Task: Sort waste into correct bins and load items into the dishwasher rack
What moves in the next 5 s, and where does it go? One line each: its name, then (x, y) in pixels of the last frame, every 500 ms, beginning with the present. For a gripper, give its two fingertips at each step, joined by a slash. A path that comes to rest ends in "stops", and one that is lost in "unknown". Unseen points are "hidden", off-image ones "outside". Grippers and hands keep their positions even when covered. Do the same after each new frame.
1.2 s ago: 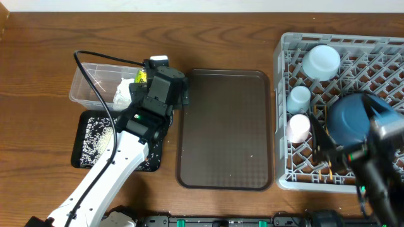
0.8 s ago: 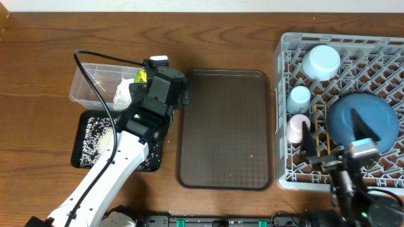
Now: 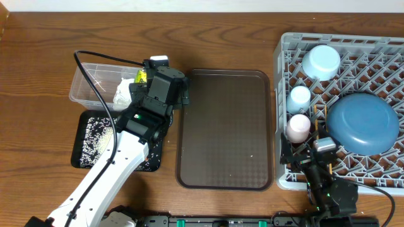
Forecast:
robot's left gripper: (144, 85)/(178, 82) (144, 85)/(178, 82) (144, 85)/(178, 82) (144, 85)/(178, 82) (144, 85)/(178, 82) (140, 89)/(175, 86) (87, 104)/(129, 96) (75, 145)/(113, 135) (107, 129)/(139, 125) (119, 130)/(148, 126) (121, 129)/(153, 129)
robot's right gripper: (282, 134)/(316, 126) (282, 135)/(316, 125) (298, 128)/(335, 126) stops

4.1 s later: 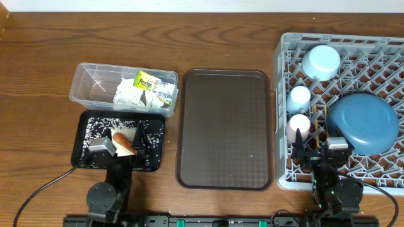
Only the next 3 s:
robot's left gripper: (110, 128)/(142, 124) (119, 130)/(148, 127) (121, 129)/(154, 130) stops

